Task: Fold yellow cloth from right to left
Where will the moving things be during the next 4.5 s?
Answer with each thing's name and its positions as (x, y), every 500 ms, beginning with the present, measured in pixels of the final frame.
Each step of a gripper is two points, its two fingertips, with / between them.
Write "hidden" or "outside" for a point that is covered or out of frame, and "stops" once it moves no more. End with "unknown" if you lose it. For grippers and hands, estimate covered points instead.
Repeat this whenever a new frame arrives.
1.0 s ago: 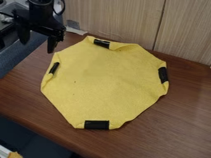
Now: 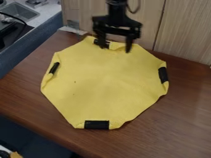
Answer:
yellow cloth: (103, 81) (103, 81) (103, 81) (105, 82) (105, 82) (101, 82) (92, 82) (85, 82) (82, 83) (82, 83)
black robot gripper: (102, 48)/(128, 52) (128, 63)/(154, 69) (147, 76)/(171, 84) (157, 81)/(167, 86) (159, 82)/(164, 86) (150, 66)/(156, 69) (118, 58)/(124, 60) (81, 67)/(87, 69) (63, 76)/(72, 79) (57, 72)/(76, 78)

